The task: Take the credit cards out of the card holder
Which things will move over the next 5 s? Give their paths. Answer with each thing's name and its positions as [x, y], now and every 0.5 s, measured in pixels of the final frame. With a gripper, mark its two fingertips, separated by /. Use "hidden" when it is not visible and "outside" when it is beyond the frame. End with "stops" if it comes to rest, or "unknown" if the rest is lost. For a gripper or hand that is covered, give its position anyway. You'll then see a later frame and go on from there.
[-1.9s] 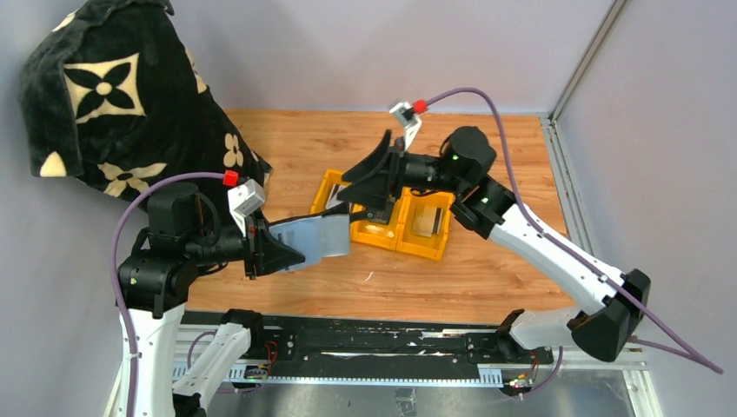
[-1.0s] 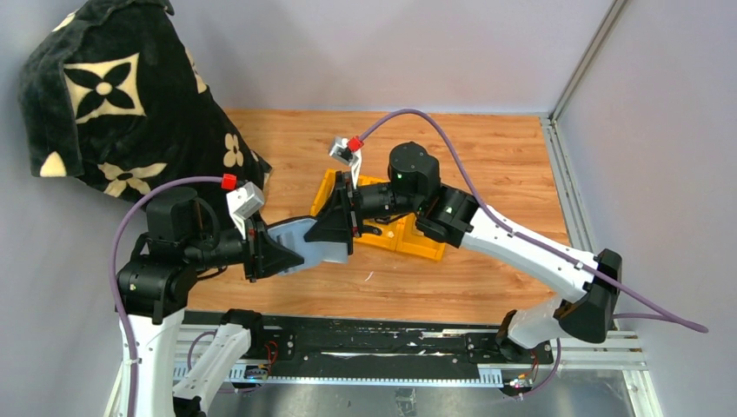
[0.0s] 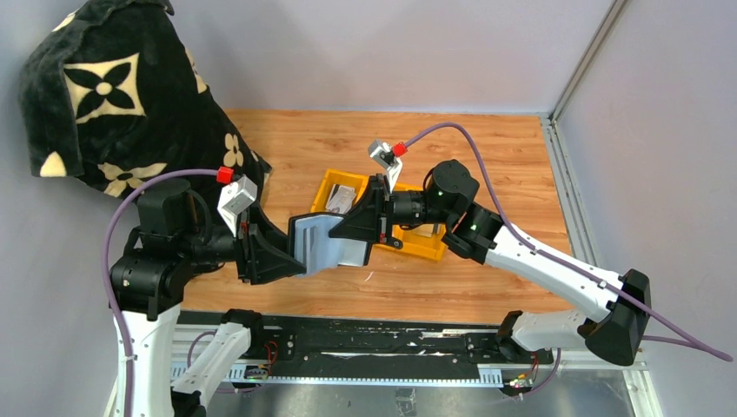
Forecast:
black card holder with clear sleeves: [329, 242] [329, 242] [325, 241] [320, 239] [315, 236] [320, 245] [326, 255] [329, 256] [329, 260] [318, 246] [315, 244]
robot's left gripper: [306, 253]/[307, 267] [302, 246]/[303, 252] [300, 248]/[302, 251] [290, 241]/[292, 245] [289, 241]/[291, 244] [296, 251]/[297, 255] [298, 256]/[299, 260] [301, 257]/[302, 261] [303, 262]/[303, 265] [286, 247]/[288, 252] [288, 251]/[289, 256]
robot's right gripper: [329, 230]/[329, 229] [330, 228]/[330, 228] [333, 239]/[330, 226] [336, 215]/[343, 191] [302, 237]/[313, 206] [313, 243]/[314, 234] [324, 266]/[321, 241] [334, 249]/[334, 249] [337, 264]/[337, 262] [344, 273]/[335, 233] [325, 243]/[326, 204]

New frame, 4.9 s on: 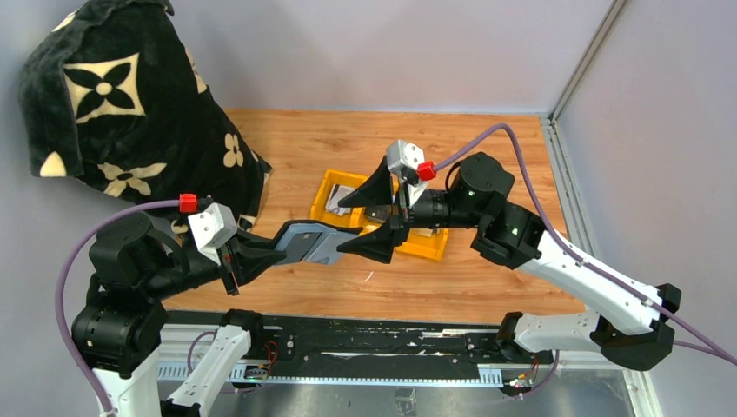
black card holder with clear sleeves: [314, 242] [317, 250] [320, 258] [320, 244] [316, 221] [317, 219] [317, 220] [317, 221] [317, 220] [314, 217] [312, 215]
black credit card: hidden hidden [299, 263] [302, 248] [302, 225] [306, 223] stops
robot's left gripper: [285, 247]/[287, 251] [295, 258]/[296, 262] [307, 258]/[308, 269] [308, 252]/[308, 255] [307, 225]/[309, 227] [312, 223]/[314, 225] [315, 221]/[316, 223] [316, 224]/[317, 226] [315, 223]/[316, 224] [311, 221]/[311, 223] [310, 219]/[311, 221]
robot's right gripper: [336, 245]/[336, 205] [318, 248]/[317, 246] [312, 252]/[312, 251] [330, 227]/[333, 209] [322, 236]/[328, 222] [313, 239]/[318, 230] [313, 235]/[314, 232] [313, 234]/[313, 234] [318, 231]/[318, 231] [321, 229]/[321, 225] [326, 233]/[323, 228]

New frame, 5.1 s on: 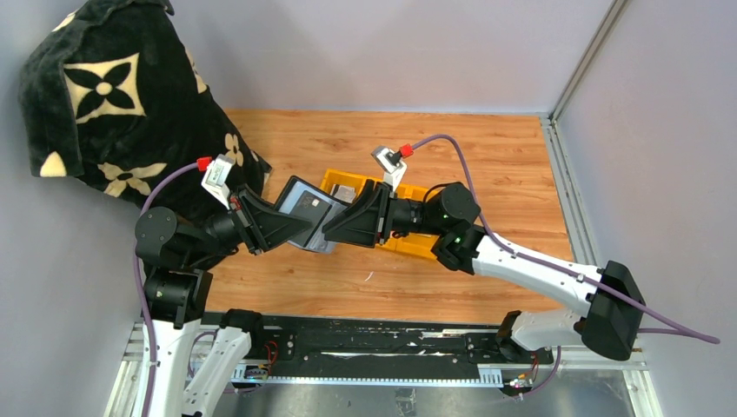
robot's left gripper: [310, 219]/[311, 221] [308, 217]/[309, 219] [306, 219]/[307, 221] [311, 227]/[314, 236] [313, 227]/[313, 230] [313, 226]/[313, 228] stops
robot's right gripper: [324, 233]/[322, 227] [315, 226]/[314, 222] [310, 223]/[309, 221] [306, 223]/[306, 223] [314, 229]/[314, 229] [321, 236]/[321, 236] [325, 241]/[323, 237] [323, 236]/[321, 234] [321, 233]/[321, 233] [327, 235]/[327, 235] [326, 228]/[324, 224]

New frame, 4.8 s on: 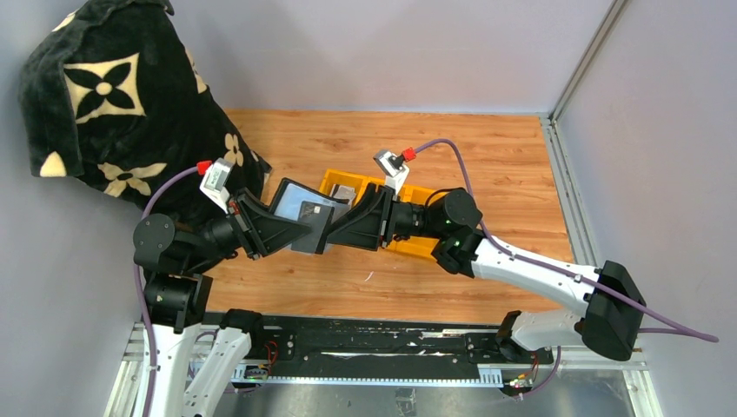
black credit card: [312, 227] [312, 226] [312, 226] [310, 221] [307, 217] [307, 217] [305, 217] [305, 217] [305, 215] [303, 216] [294, 218]
robot's left gripper: [310, 223]/[311, 225] [309, 222]/[310, 224] [309, 218]/[309, 220] [308, 216]/[309, 218] [304, 211]/[305, 212] [303, 211]/[304, 213] [302, 210]/[303, 212] [302, 210]/[302, 212] [300, 208]/[301, 210] [299, 209]/[300, 211] [300, 212]/[303, 220]
robot's right gripper: [327, 236]/[324, 231] [322, 220]/[322, 220] [323, 220]/[323, 220] [326, 221]/[326, 221] [321, 232]/[319, 228] [318, 227]/[318, 227] [316, 231]/[316, 231] [314, 231]/[314, 231] [315, 237]/[314, 233] [314, 224]/[313, 222] [303, 224]/[303, 224]

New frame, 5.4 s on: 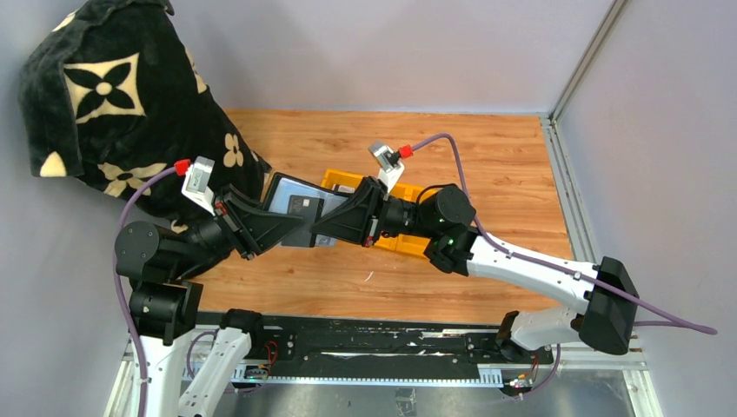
black card holder with clear sleeves: [305, 211] [304, 209] [303, 210] [301, 209] [298, 209] [296, 210] [295, 210] [297, 213] [304, 226] [311, 241] [321, 244]
black credit card: [302, 221] [307, 220] [311, 220] [333, 220] [353, 215] [372, 209] [379, 208] stops
robot's left gripper: [301, 213]/[302, 216] [300, 211]/[301, 214] [299, 211]/[300, 213] [296, 209]/[297, 212] [285, 200]/[288, 202] [287, 209]/[290, 211] [289, 213]/[292, 215] [291, 213]/[293, 216] [303, 231]/[304, 234] [308, 244]/[309, 248] [306, 242]/[307, 262]
robot's right gripper: [311, 225]/[311, 225] [320, 228]/[319, 226] [316, 222]/[316, 222] [337, 221]/[337, 221] [378, 183]/[378, 183] [381, 200]/[381, 200] [379, 201]/[380, 202] [381, 183]/[393, 186] [355, 198]/[361, 170] [310, 255]/[305, 230] [317, 250]/[316, 247]

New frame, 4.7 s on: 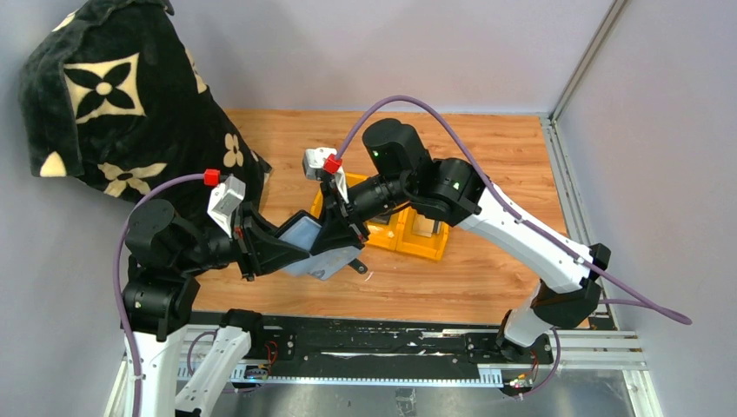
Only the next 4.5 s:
black card holder with clear sleeves: [314, 244] [317, 237] [305, 217] [303, 204] [300, 199] [286, 234] [262, 253] [265, 245] [270, 240] [274, 237]
robot's left gripper: [308, 247]/[309, 251] [303, 243]/[305, 267] [299, 240]/[305, 260] [302, 235]/[302, 235] [294, 226]/[294, 226] [258, 234]/[258, 235] [229, 243]/[229, 244] [239, 229]/[240, 229] stops
robot's right gripper: [309, 249]/[309, 247] [319, 245]/[318, 242] [307, 217]/[307, 215] [312, 209]/[311, 202] [312, 217]/[325, 186] [317, 210]/[336, 181] [317, 226]/[333, 195] [293, 260]/[308, 225] [248, 278]/[270, 240] [254, 242]/[272, 226]

